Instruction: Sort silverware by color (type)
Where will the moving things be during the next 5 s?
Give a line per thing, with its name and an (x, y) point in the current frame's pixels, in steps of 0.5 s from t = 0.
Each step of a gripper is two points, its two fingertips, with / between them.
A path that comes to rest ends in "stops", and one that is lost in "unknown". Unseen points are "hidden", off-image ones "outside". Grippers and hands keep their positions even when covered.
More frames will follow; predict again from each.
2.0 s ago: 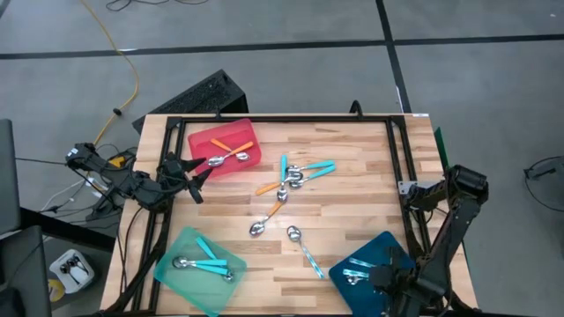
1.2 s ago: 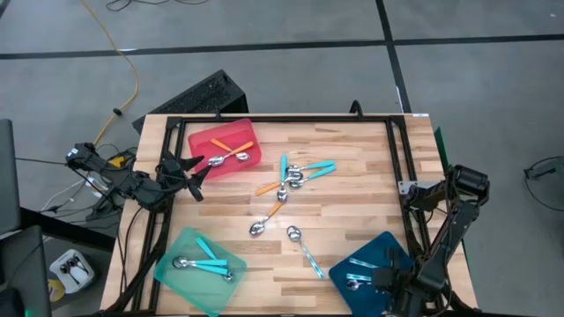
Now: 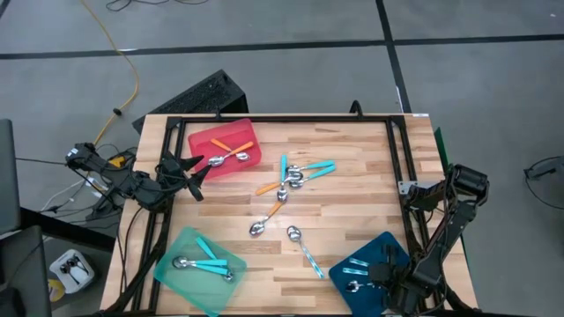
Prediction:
robot's right gripper: (376, 276)/(376, 274) (374, 279)/(374, 277) (373, 279)/(373, 277) (373, 278)/(373, 275) (374, 279)/(374, 270) (377, 278)/(378, 267) (372, 276)/(373, 264) (340, 255)/(340, 243) (300, 225)/(297, 213) (277, 207)/(273, 195) (269, 212)/(264, 202)

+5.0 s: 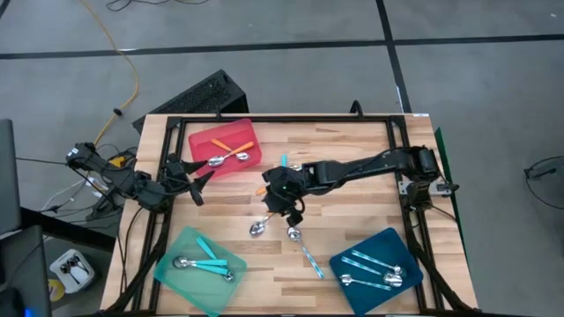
robot's right gripper: (269, 212)/(264, 202) (269, 214)/(263, 206) (273, 215)/(267, 207) (278, 213)/(272, 205) (287, 206)/(281, 199) (291, 203)/(287, 197) (290, 202)/(288, 199) (292, 205)/(292, 205) (280, 209)/(277, 201) (272, 215)/(268, 203) (275, 220)/(271, 209)

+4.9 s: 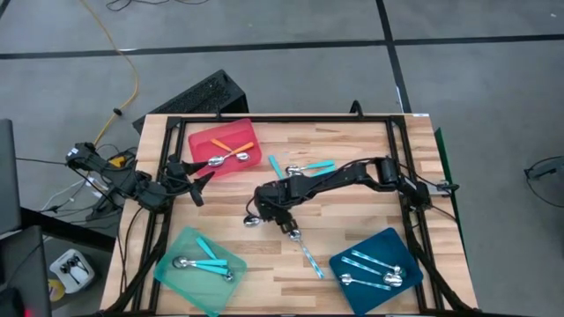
orange-handled spoon: (269, 215) (269, 215) (270, 216) (272, 215) (273, 212) (274, 209) (274, 207) stops
robot's right gripper: (275, 219)/(271, 208) (281, 219)/(277, 209) (293, 212)/(292, 207) (294, 211)/(293, 207) (289, 207)/(289, 206) (281, 209)/(280, 202) (273, 209)/(274, 198) (270, 207)/(272, 197) (270, 209)/(271, 199) (273, 209)/(274, 201) (278, 205)/(278, 203)

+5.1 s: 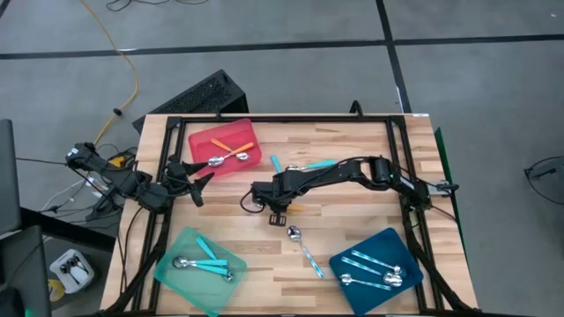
orange-handled spoon: (279, 206) (276, 203) (266, 194) (249, 174) (234, 153) (229, 141) (228, 143) (231, 146) stops
robot's right gripper: (279, 206)/(279, 203) (276, 203)/(276, 200) (264, 198)/(264, 195) (245, 181)/(245, 178) (229, 159)/(229, 156) (225, 144)/(226, 141) (222, 142)/(223, 139) (224, 146)/(225, 143) (226, 147)/(227, 144) (229, 148)/(230, 145) (231, 149)/(232, 146)

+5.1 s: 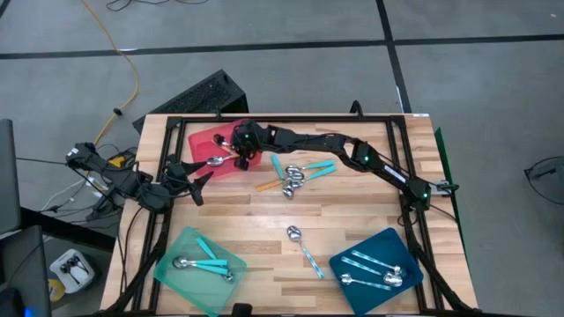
robot's right gripper: (231, 148)/(232, 145) (232, 147)/(233, 144) (232, 148)/(234, 141) (236, 138)/(239, 131) (283, 112)/(286, 103) (330, 121)/(334, 112) (336, 149)/(339, 140) (311, 165)/(314, 157) (305, 179)/(307, 171) (309, 183)/(310, 176) (315, 186)/(316, 180)

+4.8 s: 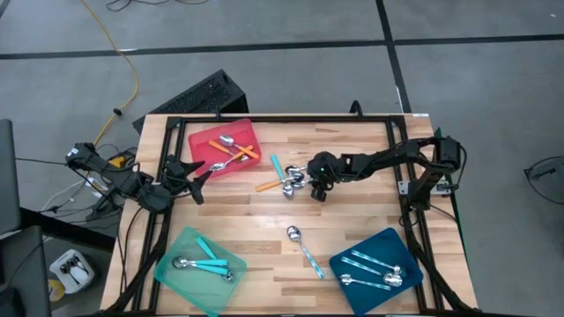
turquoise-handled spoon: (314, 179) (317, 181) (311, 190) (293, 186) (276, 182) (271, 191) (273, 203) (245, 223) (233, 241) (223, 251) (210, 252)
robot's right gripper: (313, 185)/(315, 178) (317, 186)/(318, 184) (308, 190)/(308, 188) (294, 191)/(294, 188) (270, 184)/(271, 181) (263, 190)/(263, 186) (265, 203)/(265, 200) (236, 227)/(235, 223) (215, 246)/(213, 242) (220, 265)/(217, 261) (203, 256)/(200, 253)

